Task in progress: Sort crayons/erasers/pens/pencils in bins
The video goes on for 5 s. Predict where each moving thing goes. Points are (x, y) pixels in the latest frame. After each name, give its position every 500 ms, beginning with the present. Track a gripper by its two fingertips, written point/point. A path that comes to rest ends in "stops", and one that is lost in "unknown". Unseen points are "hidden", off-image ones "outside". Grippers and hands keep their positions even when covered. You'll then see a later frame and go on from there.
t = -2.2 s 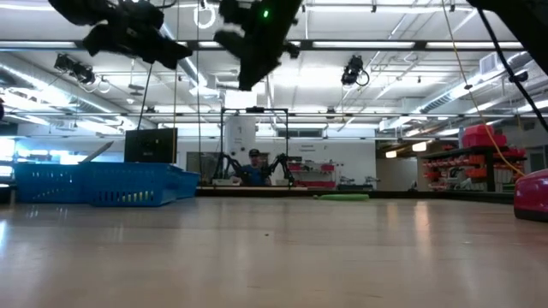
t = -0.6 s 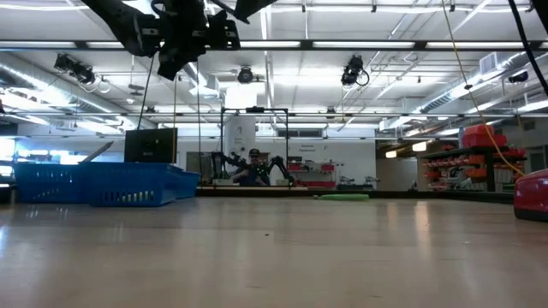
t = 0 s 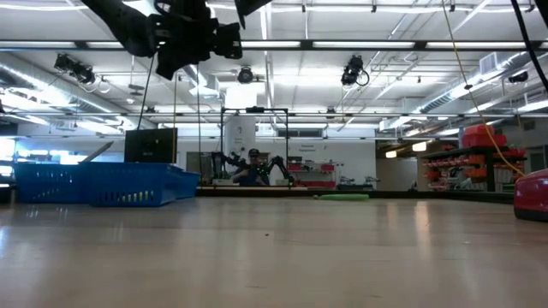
dark pen: (239, 9) hidden hidden hidden (243, 175) (282, 190) (321, 205) (338, 207) (349, 206) (360, 204) (357, 196)
robot's left gripper: (238, 25)/(217, 21) (254, 20)/(235, 16) outside outside (242, 2)/(242, 2) (205, 5)/(197, 1) (205, 12)/(196, 7) (213, 25)/(205, 21) (216, 29)/(209, 25) stops
robot's right gripper: (242, 15)/(245, 15) (242, 16)/(244, 16) (248, 21)/(251, 21) (253, 25)/(255, 25) (255, 27)/(257, 27) (283, 135)/(287, 134) (306, 181)/(315, 182) (347, 209)/(355, 208) (353, 201)/(358, 199) (375, 207)/(378, 202) (380, 218)/(381, 214)

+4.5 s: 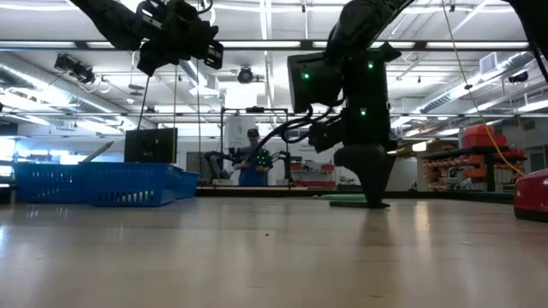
dark pen: (360, 204) (357, 196) (354, 188) (321, 70) (312, 26) (283, 8) (271, 5) (253, 80) (245, 197) (265, 199) (286, 201)
robot's left gripper: (216, 29)/(209, 25) (216, 29)/(209, 25) (216, 29)/(209, 25) (206, 14)/(198, 12) (231, 16)/(213, 14) (257, 25)/(238, 24) outside outside outside (216, 50)/(216, 50) (204, 70)/(203, 69)
robot's right gripper: (375, 207)/(378, 202) (380, 218)/(381, 214) (374, 210)/(375, 209) (336, 80)/(336, 81) (328, 40)/(329, 40) (293, 17)/(294, 17) (272, 8)/(273, 8) (271, 10)/(272, 11) (282, 44)/(282, 45) (270, 144)/(274, 145) (285, 201)/(290, 201)

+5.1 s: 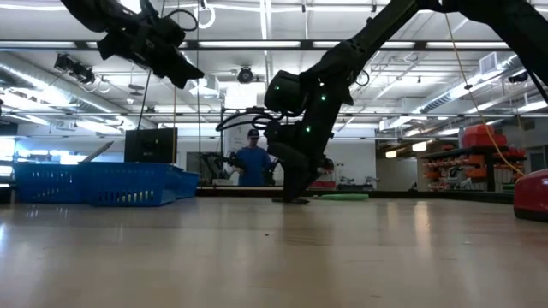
dark pen: (290, 201) (290, 201) (294, 201) (282, 204) (270, 207) (268, 207) (268, 207) (269, 203) (275, 199) (293, 205) (298, 204)
robot's left gripper: (203, 74)/(202, 74) (203, 77)/(202, 76) (228, 72)/(225, 71) (227, 76)/(227, 75) (203, 47)/(203, 46) stops
robot's right gripper: (286, 203)/(290, 203) (290, 206)/(292, 206) (293, 194)/(293, 194) (291, 135)/(291, 135) (289, 195)/(291, 193) (290, 210)/(292, 210) (304, 223)/(305, 222) (302, 223)/(303, 223) (297, 147)/(297, 147) (293, 159)/(295, 158) (300, 212)/(302, 211)

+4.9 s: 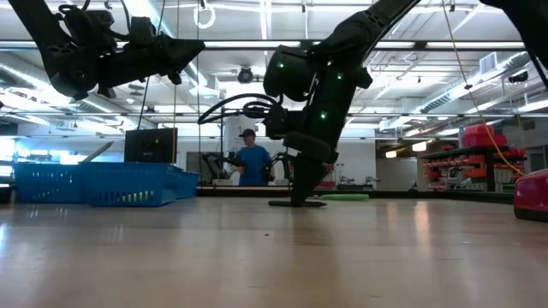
dark pen: (297, 204) (300, 204) (301, 205) (299, 205) (299, 206) (263, 208) (246, 208) (246, 208) (245, 207) (249, 207) (256, 206)
robot's right gripper: (297, 211)/(300, 209) (307, 209)/(307, 209) (297, 130)/(297, 130) (315, 174)/(316, 175) (314, 205)/(315, 204) (299, 179)/(301, 180) (252, 178)/(243, 173) (252, 182)/(234, 176) (250, 220)/(231, 213) (257, 215)/(241, 210) (279, 216)/(266, 214)

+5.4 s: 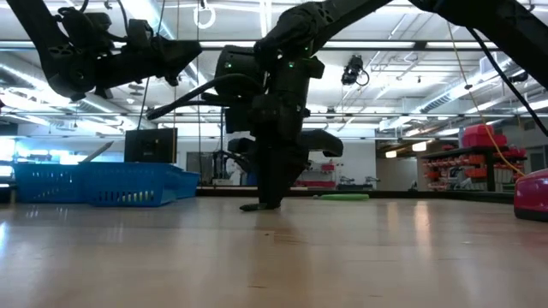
dark pen: (259, 206) (265, 207) (259, 162) (252, 118) (228, 51) (211, 17) (207, 16) (208, 18) (210, 20) (212, 22) (209, 42)
robot's left gripper: (202, 50)/(200, 46) (202, 50)/(200, 46) (202, 50)/(200, 46) (192, 44)/(187, 43) (188, 51)/(183, 51) (202, 29)/(189, 29) (208, 12)/(198, 13) (219, 7)/(211, 6) (219, 12)/(214, 11) (219, 20)/(218, 20) (219, 32)/(219, 31)
robot's right gripper: (278, 217)/(270, 216) (284, 219)/(281, 219) (269, 176)/(267, 177) (278, 133)/(276, 134) (233, 39)/(232, 39) (222, 29)/(222, 29) (214, 22)/(214, 22) (215, 24)/(215, 24) (216, 24)/(216, 24) (218, 26)/(218, 26) (260, 58)/(259, 58)

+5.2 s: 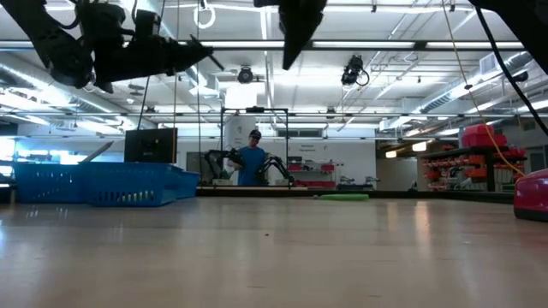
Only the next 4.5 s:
dark pen: (207, 52) (173, 110) (150, 142) hidden hidden hidden hidden hidden hidden hidden
robot's left gripper: (214, 50)/(214, 50) (178, 105)/(180, 105) (152, 146)/(154, 147) (139, 164)/(144, 168) (179, 125)/(183, 125) (206, 85)/(206, 84) (169, 94)/(169, 94) (156, 91)/(156, 90) (148, 84)/(148, 84) (141, 100)/(141, 100)
robot's right gripper: (283, 67)/(282, 68) (293, 76)/(293, 77) (339, 147)/(338, 147) (361, 175)/(360, 174) (336, 102)/(336, 101) (381, 115)/(382, 115) (406, 107)/(407, 108) (415, 117)/(414, 118) (416, 93)/(415, 94) (419, 107)/(418, 108)

